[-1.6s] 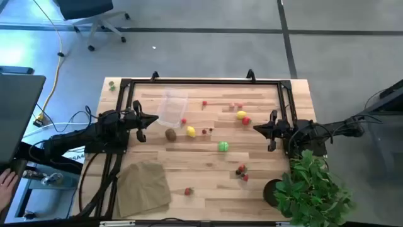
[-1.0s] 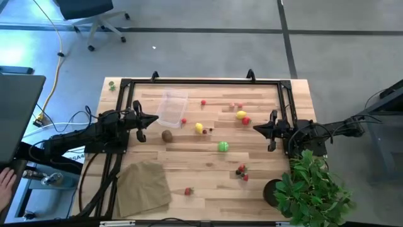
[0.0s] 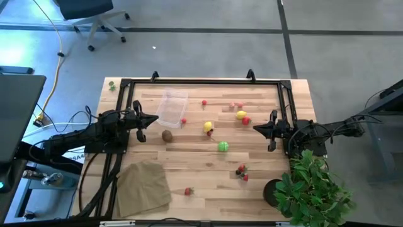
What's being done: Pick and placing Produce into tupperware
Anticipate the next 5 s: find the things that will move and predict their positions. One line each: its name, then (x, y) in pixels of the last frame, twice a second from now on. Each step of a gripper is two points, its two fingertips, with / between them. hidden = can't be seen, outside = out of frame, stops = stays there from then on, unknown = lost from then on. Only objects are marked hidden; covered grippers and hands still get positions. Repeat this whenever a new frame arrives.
robot's left gripper: (159, 117)/(159, 117) (159, 117)/(159, 117) (159, 117)/(159, 117) (159, 117)/(159, 117) (155, 111)/(155, 111) (129, 99)/(129, 99) (157, 94)/(157, 94) (167, 92)/(167, 92) (174, 99)/(174, 99) (177, 107)/(177, 107) (182, 114)/(182, 114)
robot's right gripper: (253, 127)/(253, 127) (253, 127)/(253, 127) (253, 127)/(253, 127) (253, 127)/(253, 127) (254, 125)/(254, 125) (261, 115)/(261, 115) (264, 110)/(264, 110) (263, 112)/(263, 112) (262, 113)/(262, 112) (260, 114)/(260, 114) (259, 115)/(259, 115)

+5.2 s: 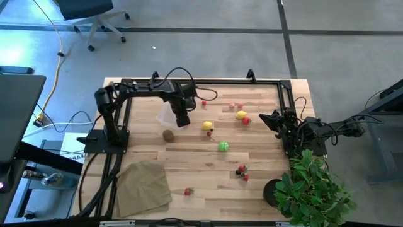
clear plastic container: (174, 110) (179, 119) (185, 128) (189, 135) (190, 136) (190, 131) stops
brown kiwi: (168, 136) (168, 137) (167, 138) (169, 136) (173, 128) stops
robot's left gripper: (184, 118)/(184, 118) (187, 137)/(187, 137) (194, 150)/(194, 150) (199, 143)/(199, 143) (197, 122)/(197, 122) (193, 118)/(193, 118) (186, 122)/(186, 122) (178, 123)/(178, 123) (179, 132)/(179, 132) (178, 143)/(178, 143) (179, 144)/(179, 144)

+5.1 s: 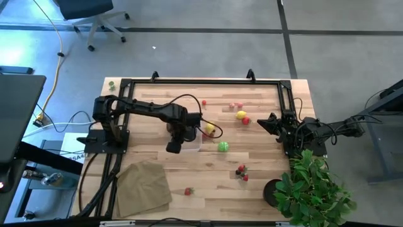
robot's left gripper: (181, 144)/(181, 144) (192, 124)/(192, 124) (186, 105)/(186, 105) (181, 114)/(181, 114) stops
robot's right gripper: (257, 121)/(257, 121) (256, 121)/(256, 121) (256, 121)/(256, 121) (260, 115)/(260, 115) (270, 104)/(271, 102) (258, 103)/(261, 100) (246, 97)/(249, 94) (238, 100)/(242, 98) (235, 108)/(240, 107) (233, 104)/(237, 104) (231, 106)/(235, 107)

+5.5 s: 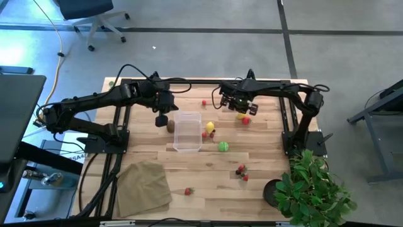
robot's left gripper: (178, 109)/(178, 109) (178, 108)/(178, 108) (178, 108)/(178, 108) (178, 108)/(178, 108) (178, 108)/(178, 108) (178, 108)/(178, 108) (178, 108)/(178, 108) (178, 108)/(178, 108) (178, 108)/(178, 108) (178, 108)/(178, 108) (173, 118)/(173, 118)
robot's right gripper: (234, 110)/(238, 112) (236, 109)/(245, 111) (235, 113)/(245, 117) (234, 113)/(244, 117) (233, 113)/(243, 117) (233, 115)/(242, 116) (233, 116)/(240, 117) (231, 116)/(237, 116) (226, 118)/(232, 116) (225, 119)/(230, 116) (221, 122)/(225, 118)

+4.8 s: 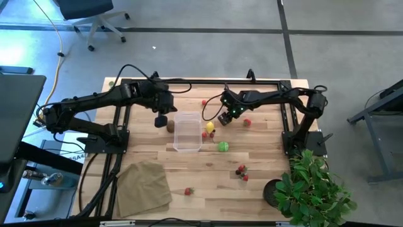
yellow lemon: (235, 114) (234, 111) (218, 114) (199, 119) (188, 122) (188, 123) (188, 125) (188, 125) (188, 126) (188, 128) (189, 131)
robot's left gripper: (176, 112)/(176, 112) (163, 109)/(163, 109) (151, 106)/(151, 106) stops
robot's right gripper: (223, 120)/(228, 117) (220, 121)/(224, 116) (204, 114)/(206, 107) (189, 119)/(190, 112) (190, 132)/(190, 125) (191, 134)/(191, 127) (190, 134)/(190, 127) (188, 135)/(189, 128) (188, 136)/(189, 126) (184, 125)/(187, 115) (207, 105)/(215, 98)

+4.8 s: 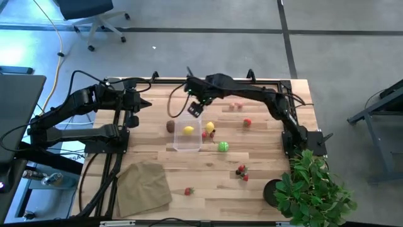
robot's right gripper: (197, 107)/(204, 99) (227, 106)/(237, 104) (241, 117)/(252, 119) (242, 119)/(251, 122) (242, 118)/(251, 123) (242, 120)/(252, 124) (242, 120)/(252, 124) (243, 122)/(251, 124) (243, 122)/(249, 124) (236, 116)/(242, 117) (212, 92)/(217, 89)

